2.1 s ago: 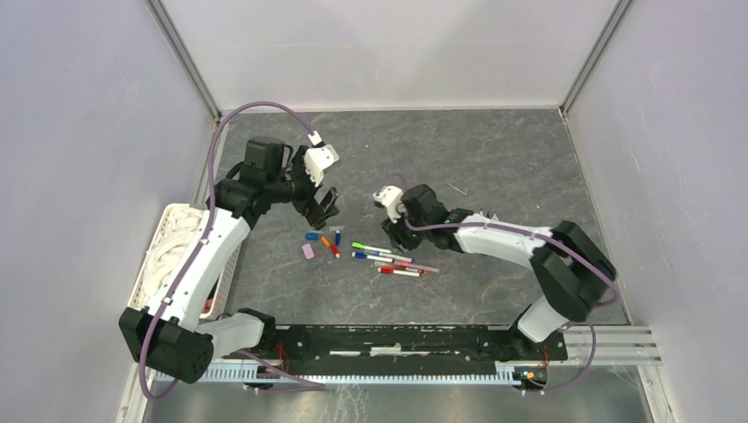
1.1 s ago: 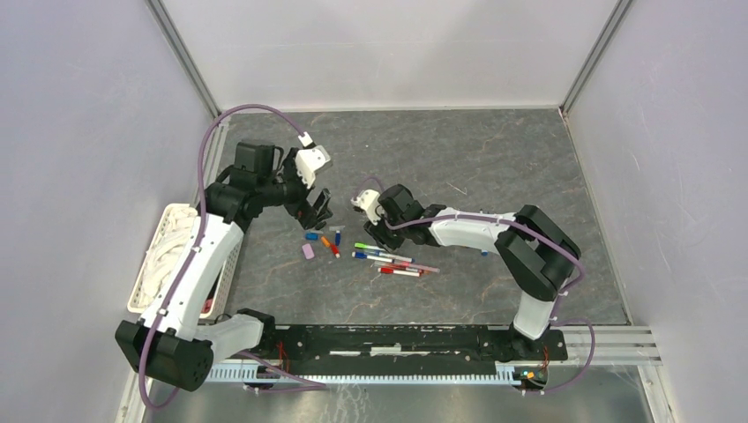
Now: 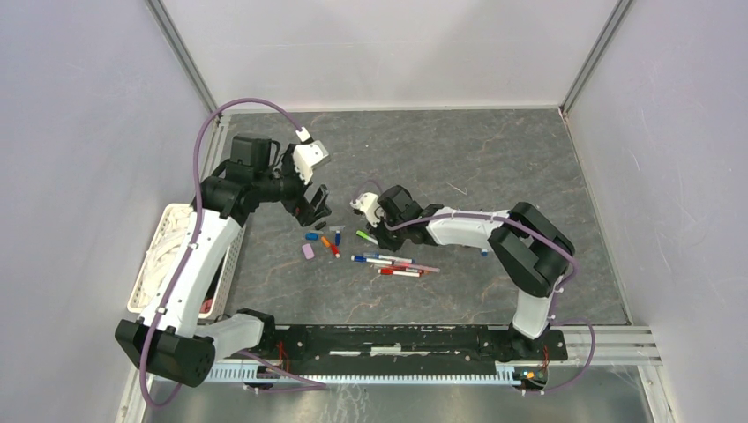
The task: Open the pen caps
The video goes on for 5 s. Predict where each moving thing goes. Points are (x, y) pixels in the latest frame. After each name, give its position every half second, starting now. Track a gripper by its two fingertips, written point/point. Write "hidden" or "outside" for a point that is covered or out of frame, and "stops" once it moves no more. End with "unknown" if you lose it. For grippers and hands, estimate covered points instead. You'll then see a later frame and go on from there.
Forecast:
white marker with green tip: (373, 242) (370, 238) (361, 258) (363, 259) (364, 258) (366, 258) (403, 262) hidden (471, 227) stops
green pen cap: (362, 235) (358, 230) (346, 251) (347, 253) (346, 254) hidden hidden hidden (326, 249) stops
robot's left gripper: (312, 183)/(331, 210) (322, 229)/(331, 256) (342, 239)/(342, 265) (343, 257)/(343, 260) (345, 256)/(344, 259) (345, 252)/(345, 255) (327, 229)/(327, 231) (328, 238)/(329, 243) (331, 209)/(339, 232) (326, 190)/(339, 217) (314, 177)/(332, 206)
robot's right gripper: (382, 243)/(382, 243) (378, 243)/(378, 243) (366, 259)/(366, 259) (363, 260)/(364, 258) (346, 266)/(347, 264) (351, 263)/(351, 262) (389, 263)/(390, 263) (454, 211)/(456, 211) (467, 214)/(469, 214) (467, 215)/(472, 214) (435, 223)/(446, 218)

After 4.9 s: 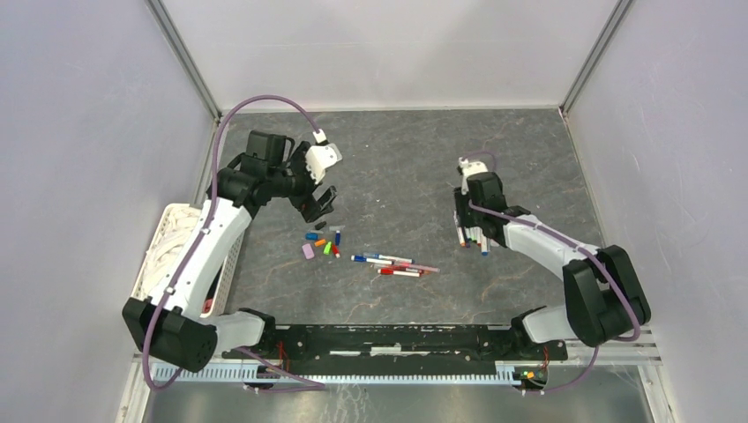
white pen with light blue end: (388, 257) (388, 256) (386, 252) (386, 252) (384, 253) (379, 256) (373, 260) stops
robot's left gripper: (316, 179)/(333, 207) (309, 176)/(328, 204) (309, 182)/(327, 210) (310, 185)/(327, 213) (311, 187)/(328, 215) (319, 211)/(330, 239) (339, 234)/(339, 263) (342, 251)/(341, 263) (344, 259)/(344, 260) stops
robot's right gripper: (456, 215)/(464, 214) (402, 255)/(408, 247) (399, 253)/(403, 247) (391, 246)/(399, 236) (387, 257)/(394, 246) (394, 245)/(394, 245) (367, 252)/(367, 252) (361, 259)/(361, 259) (355, 261)/(356, 258) (352, 265)/(352, 265) (349, 265)/(349, 265)

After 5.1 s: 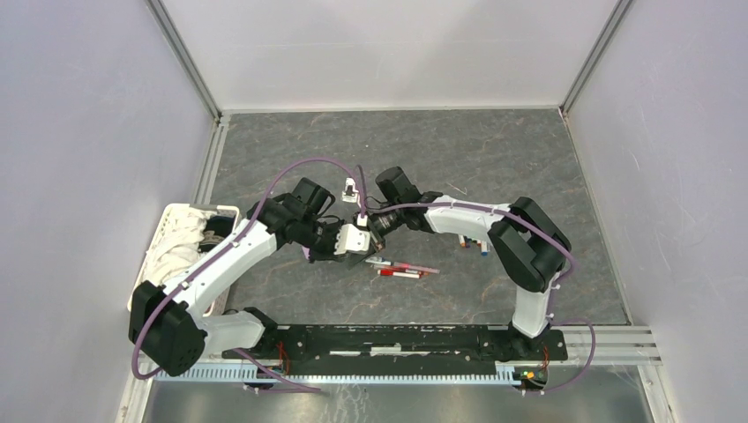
white pen with light blue end: (368, 258) (372, 261) (388, 277) (380, 275) (369, 268) (367, 266) (359, 260) (361, 251) (367, 243) (380, 244) (403, 304)
robot's left gripper: (344, 256)/(344, 259) (342, 256)/(342, 260) (321, 239)/(321, 240) (346, 250)/(342, 267) (349, 267)/(348, 272) (347, 266)/(347, 267) (338, 262)/(338, 263) (338, 247)/(338, 248) (349, 237)/(348, 238) (345, 233)/(344, 234) (326, 247)/(326, 248)
robot's right gripper: (348, 265)/(348, 264) (341, 263)/(341, 263) (371, 273)/(371, 273) (368, 282)/(368, 281) (349, 273)/(350, 273) (346, 278)/(347, 276) (339, 271)/(339, 271) (347, 261)/(348, 260) (355, 246)/(355, 245) (370, 246)/(370, 245) (385, 266)/(385, 266)

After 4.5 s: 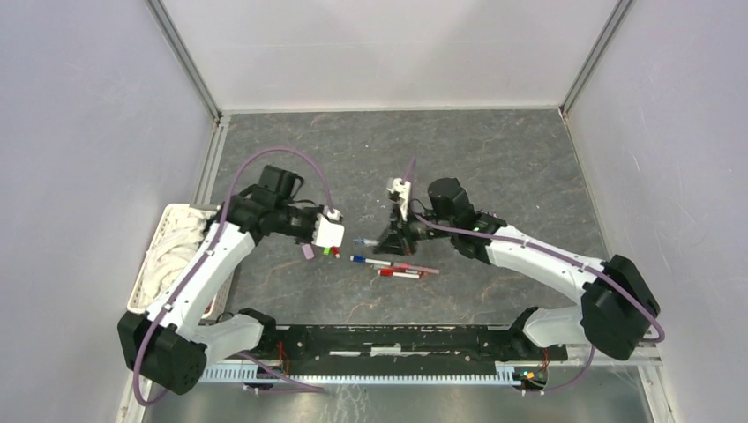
white pen with light blue end: (381, 244) (404, 309) (418, 346) (418, 345) (418, 345) (418, 347) (418, 346) (418, 340) (424, 304) (439, 250) (448, 233)
robot's left gripper: (339, 232)/(339, 234) (326, 246)/(326, 248) (337, 237)/(337, 239) (335, 224)/(340, 242) (316, 204)/(325, 221) (310, 208)/(319, 225) stops
robot's right gripper: (374, 249)/(375, 247) (385, 265)/(385, 265) (415, 296)/(419, 290) (414, 327)/(417, 313) (414, 341)/(415, 328) (413, 338)/(415, 322) (415, 345)/(418, 329) (418, 338)/(418, 338) (418, 315)/(418, 315) (435, 246)/(435, 246) (449, 237)/(450, 236)

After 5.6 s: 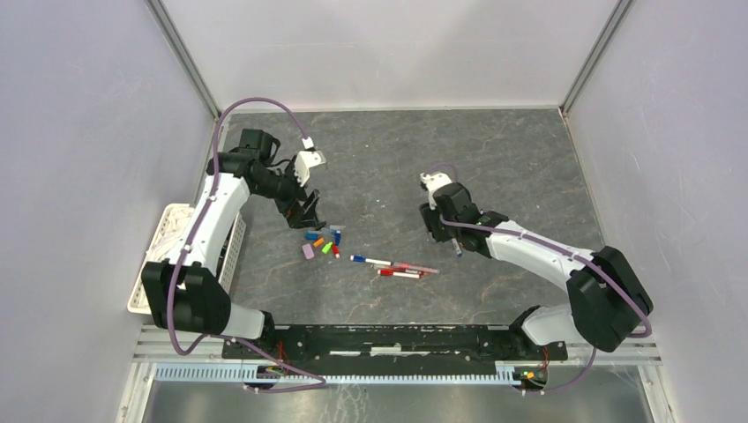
pink pen: (416, 268) (416, 268) (417, 267) (421, 265) (421, 260) (372, 248) (364, 263) (361, 263) (362, 260) (373, 261) (411, 263)
pink pen cap: (400, 264) (400, 264) (401, 263) (406, 259) (408, 251) (357, 240) (348, 255) (343, 259) (341, 257) hidden hidden
robot's left gripper: (308, 200)/(320, 224) (296, 191)/(312, 215) (296, 192)/(312, 216) (296, 195)/(312, 218) (291, 181)/(308, 207) (334, 233)/(335, 265) (342, 245)/(340, 268) (341, 262)/(341, 263) (341, 260)/(340, 260) (345, 249)/(345, 249) (319, 229)/(319, 230)
robot's right gripper: (427, 231)/(438, 226) (397, 267)/(401, 260) (408, 267)/(412, 262) (418, 266)/(423, 260) (424, 261)/(424, 261) (374, 255)/(374, 255) (360, 264)/(360, 264) (355, 261)/(356, 260) (345, 269)/(346, 269) (357, 262)/(357, 262) (402, 266)/(403, 265)

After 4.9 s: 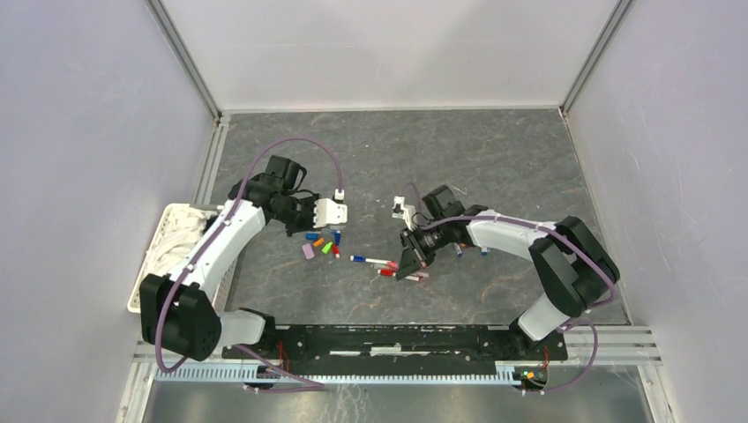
pink pen: (407, 271) (431, 230) (442, 235) (442, 238) hidden hidden hidden (449, 238) stops
white marker with dark blue cap: (372, 259) (372, 259) (372, 259) (372, 259) (372, 259) (372, 259) (372, 258) (376, 249) (374, 242) (367, 251) (367, 265)
robot's left gripper: (316, 227)/(316, 228) (335, 231)/(335, 231) (346, 238)/(347, 241) (344, 237)/(345, 242) (330, 192)/(336, 207) (287, 167)/(310, 195) (296, 175)/(316, 202) (304, 187)/(322, 214) (316, 220)/(327, 246) (340, 239)/(341, 268) (350, 250)/(348, 275)
robot's right gripper: (397, 276)/(398, 275) (424, 233)/(425, 232) (435, 233)/(439, 232) (438, 235)/(443, 234) (408, 232)/(419, 225) (366, 263)/(373, 249) (369, 263)/(375, 252) (379, 243)/(379, 243) (375, 233)/(375, 233) (368, 251)/(368, 251) (363, 265)/(363, 265)

